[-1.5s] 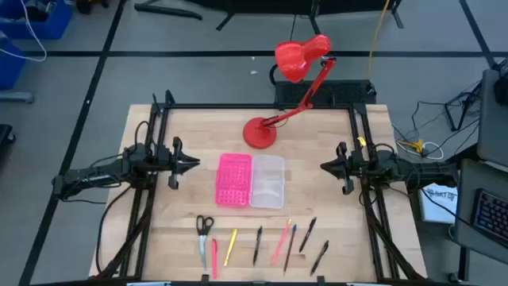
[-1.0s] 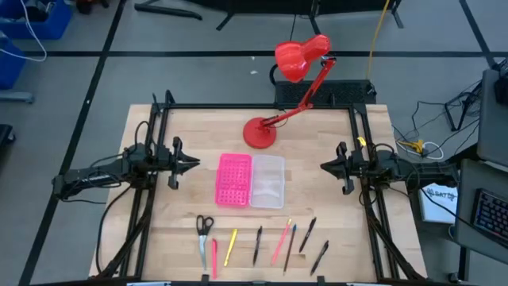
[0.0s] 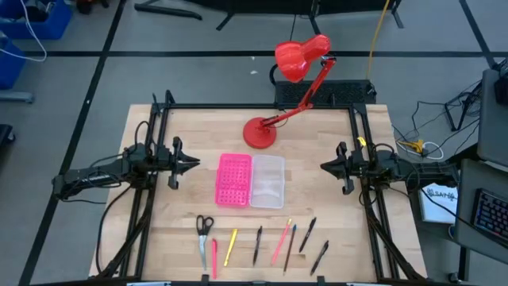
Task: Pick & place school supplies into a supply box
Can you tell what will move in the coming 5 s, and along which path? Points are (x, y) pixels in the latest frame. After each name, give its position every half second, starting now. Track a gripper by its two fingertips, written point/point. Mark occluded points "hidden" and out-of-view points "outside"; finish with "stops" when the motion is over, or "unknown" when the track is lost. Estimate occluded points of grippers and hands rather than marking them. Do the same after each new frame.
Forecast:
robot's left gripper: (200, 160)/(200, 163) (200, 160)/(200, 163) (200, 160)/(200, 163) (200, 160)/(200, 163) (200, 160)/(200, 163) (198, 157)/(198, 159) (204, 152)/(204, 152) (199, 195)/(200, 196) (194, 219)/(194, 219) (197, 218)/(206, 217) (204, 219)/(214, 219)

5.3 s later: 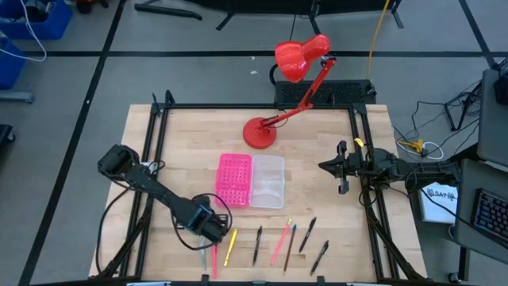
black-handled scissors: (204, 238) (204, 238) (204, 238) (205, 238) hidden (266, 166) (266, 164) (267, 162) (267, 161) (265, 167) (264, 178)
robot's left gripper: (201, 223)/(211, 224) (200, 223)/(210, 224) (207, 225)/(212, 225) (200, 215)/(203, 215) (223, 192)/(227, 192) (270, 163)/(273, 163) (269, 161)/(272, 162) (271, 156)/(273, 156) (268, 152)/(270, 152) (266, 159)/(269, 160) (264, 164)/(271, 165)

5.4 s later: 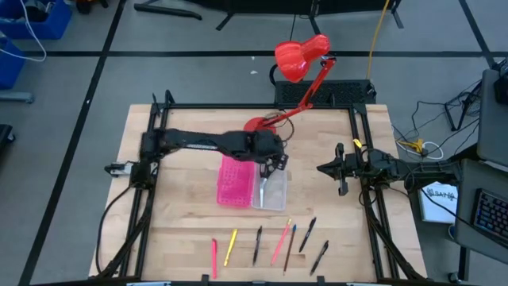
robot's left gripper: (265, 151)/(278, 157) (222, 150)/(222, 150) (215, 171)/(215, 172) (207, 177)/(207, 178) (206, 163)/(206, 164) stops
robot's right gripper: (316, 169)/(316, 169) (317, 177)/(317, 177) (316, 179)/(316, 179) (317, 177)/(317, 177) (314, 160)/(314, 160) (291, 201)/(291, 201) (293, 255)/(293, 255) (304, 263)/(304, 263) (305, 239)/(305, 239) (301, 231)/(301, 231) (318, 239)/(318, 239)

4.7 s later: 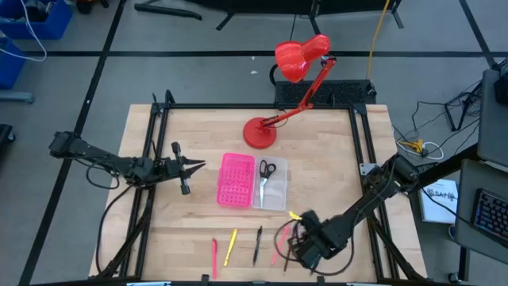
black pen: hidden hidden hidden hidden hidden (308, 234) (308, 234) hidden (308, 227) (302, 222) (287, 204)
robot's right gripper: (311, 239)/(311, 239) (308, 238)/(308, 238) (312, 238)/(312, 238) (308, 228)/(308, 228) (308, 236)/(304, 230) (309, 241)/(302, 236) (311, 240)/(304, 235) (311, 236)/(309, 235) (307, 233)/(306, 232) (300, 224)/(300, 223) (286, 205)/(285, 204)

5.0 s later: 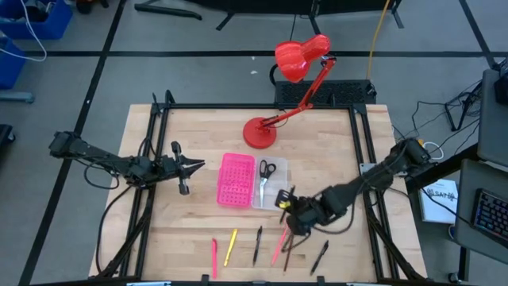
black pen: (287, 204) hidden hidden (277, 183) stops
robot's left gripper: (205, 161)/(205, 163) (205, 161)/(205, 163) (205, 161)/(205, 163) (205, 161)/(205, 163) (205, 161)/(205, 163) (204, 160)/(205, 162) (205, 160)/(205, 162) (207, 170)/(207, 173) (199, 147)/(200, 148) (212, 173)/(212, 174) (205, 231)/(206, 231)
robot's right gripper: (286, 205)/(285, 204) (274, 176)/(273, 176) (269, 180)/(268, 180) (271, 183)/(268, 182) (275, 182)/(270, 181) (293, 220)/(291, 217) (308, 218)/(308, 218) (318, 182)/(318, 182) (319, 174)/(319, 174) (320, 168)/(320, 168) (318, 173)/(318, 173)

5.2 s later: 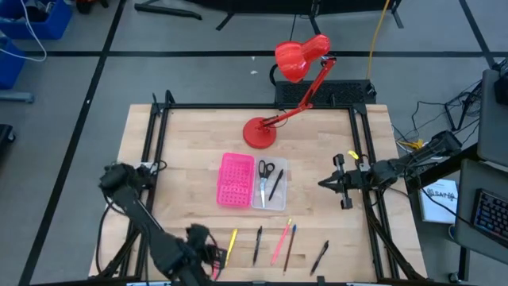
pink highlighter pen: (214, 258) (214, 258) hidden hidden hidden hidden (261, 230) (276, 226) (282, 224) stops
robot's left gripper: (209, 248)/(214, 249) (202, 259)/(219, 261) (205, 255)/(220, 259) (206, 261)/(218, 264) (214, 259)/(216, 259) (219, 251)/(220, 251) (253, 219)/(253, 219) (267, 196)/(268, 197) (219, 167)/(220, 167) (216, 170)/(216, 170) (200, 164)/(200, 164)

